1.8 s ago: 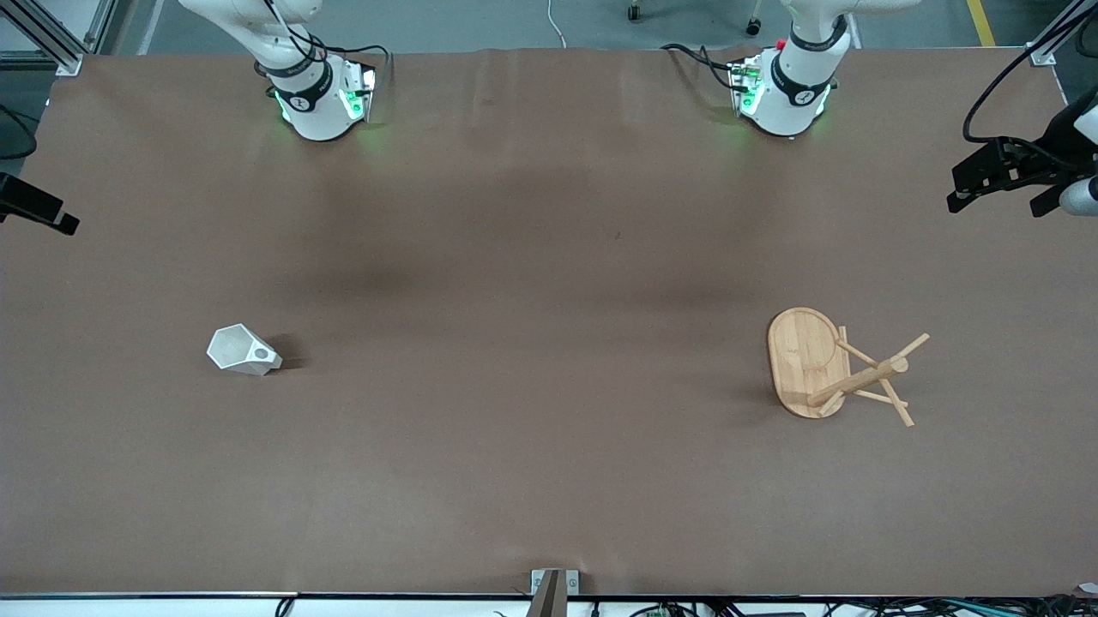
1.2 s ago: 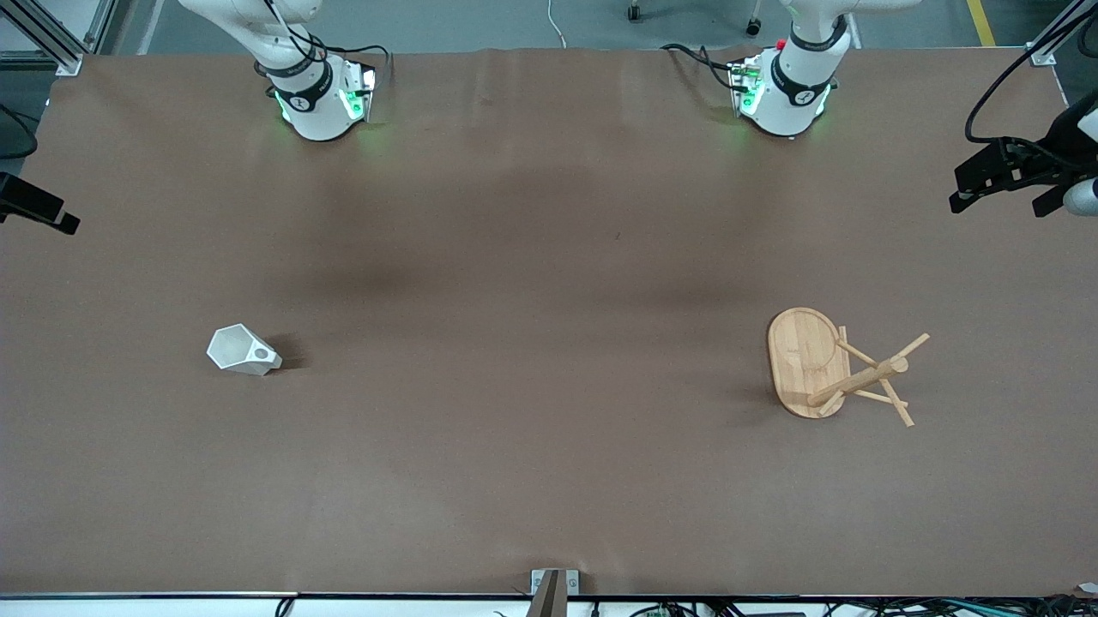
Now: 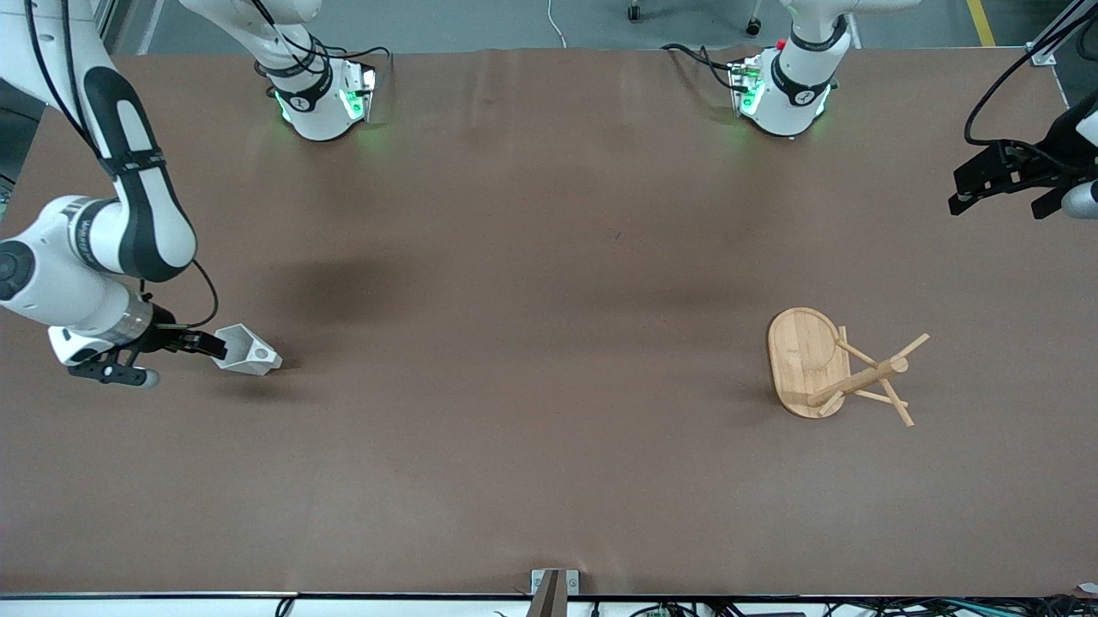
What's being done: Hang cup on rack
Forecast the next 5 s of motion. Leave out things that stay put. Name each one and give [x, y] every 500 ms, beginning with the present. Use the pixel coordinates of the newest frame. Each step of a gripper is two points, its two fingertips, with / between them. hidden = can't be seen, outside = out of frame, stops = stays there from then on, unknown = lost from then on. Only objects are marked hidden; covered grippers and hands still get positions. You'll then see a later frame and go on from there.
white faceted cup: [244, 350] [245, 350] [249, 349] [267, 345] [349, 329] [479, 304] [550, 279] [585, 268] [601, 256] [616, 244] [623, 236]
robot's left gripper: [954, 209]/[1030, 212] [952, 211]/[1029, 215] [953, 213]/[1030, 216] [953, 215]/[1029, 218] [964, 218]/[1039, 217] [963, 205]/[1042, 228] [941, 175]/[1000, 226] [850, 148]/[877, 214] [780, 143]/[788, 209] [680, 198]/[687, 258] [647, 199]/[651, 258]
robot's right gripper: [173, 346]/[218, 354] [198, 350]/[234, 354] [215, 353]/[223, 354] [222, 348]/[225, 348] [336, 343]/[339, 343] [469, 309]/[470, 308] [539, 281]/[540, 281] [573, 273]/[574, 272] [584, 267]/[586, 266] [608, 251]/[609, 249] [611, 247]/[612, 246]

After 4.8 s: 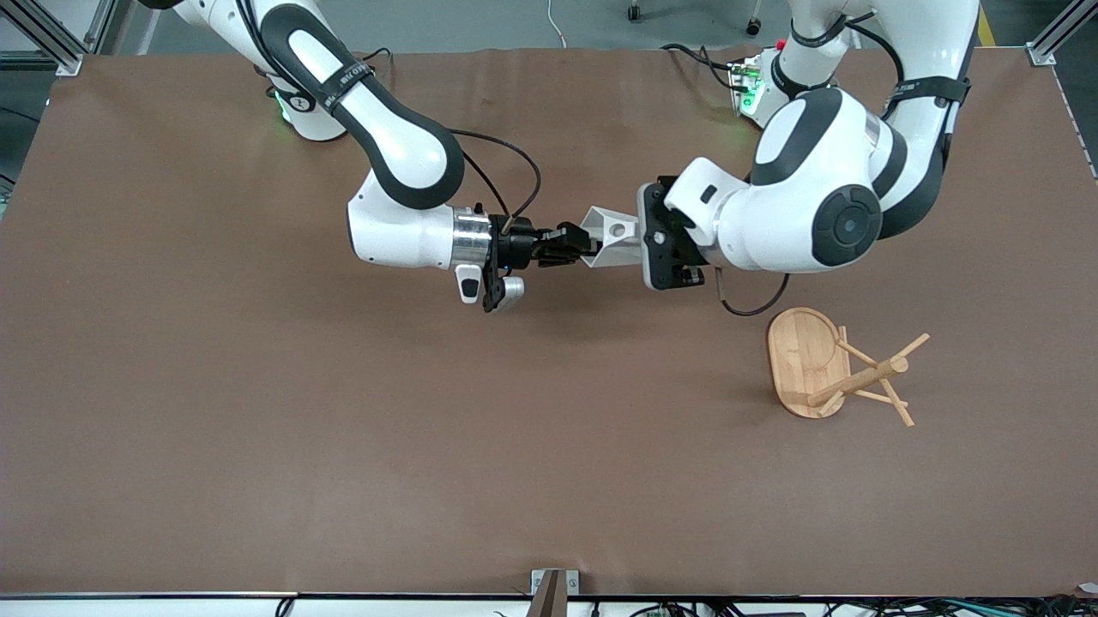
white faceted cup: [623, 238] [624, 233] [624, 229] [624, 227] [622, 224] [653, 238] [725, 279] [756, 309] [771, 333] [800, 346] [819, 349]
robot's left gripper: [652, 202]/[657, 261] [646, 197]/[649, 256] [646, 196]/[647, 254] [643, 205]/[644, 250] [642, 203]/[643, 248] [667, 212]/[670, 258] [746, 247]/[766, 289] [773, 274]/[804, 306] [769, 297]/[804, 322] [794, 310]/[830, 331] [806, 315]/[839, 334]
robot's right gripper: [608, 251]/[610, 249] [612, 245]/[614, 244] [612, 243]/[614, 242] [613, 239]/[615, 237] [612, 241]/[616, 238] [578, 262]/[599, 248] [504, 301]/[523, 290] [357, 352]/[385, 340] [237, 346]/[277, 336] [114, 305]/[171, 311] [16, 213]/[79, 223]

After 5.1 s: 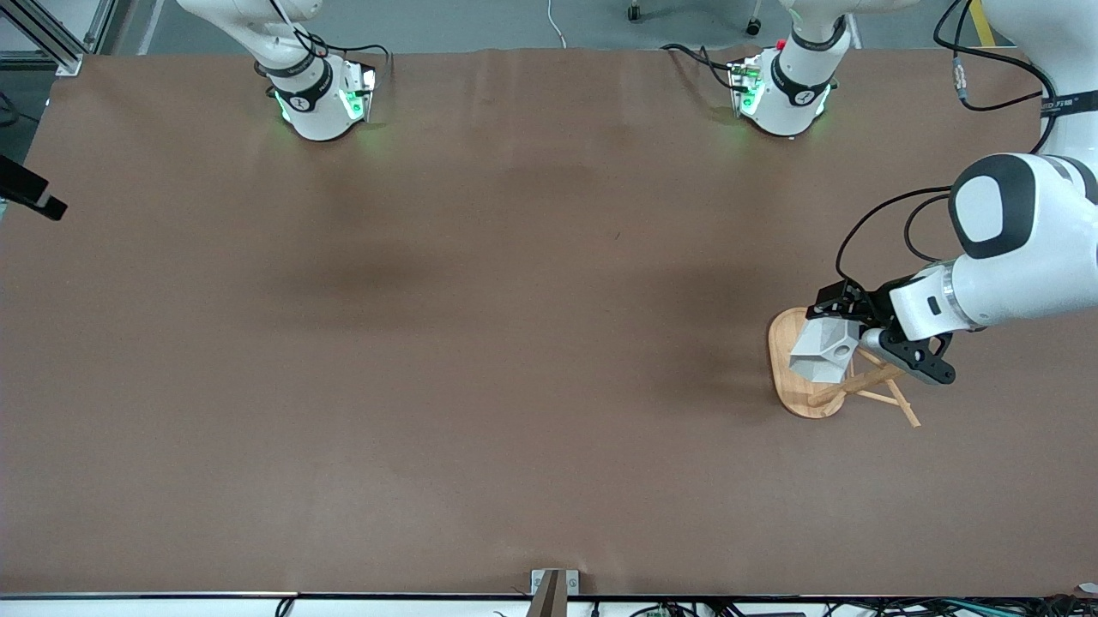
white faceted cup: [823, 350] [825, 351] [828, 352] [836, 350] [845, 367] stops
robot's left gripper: [811, 315]/[843, 334] [811, 312]/[839, 332] [811, 319]/[837, 337] [822, 319]/[845, 338] [828, 318]/[857, 338] [852, 301]/[882, 320] [895, 274]/[938, 293] [895, 243]/[956, 254] [897, 220]/[967, 225] [929, 192]/[1006, 198] [920, 186]/[996, 191]
robot's right gripper: outside/[62, 214] outside/[52, 214] outside/[50, 215] outside/[50, 215] outside/[50, 215] outside/[44, 215] stops

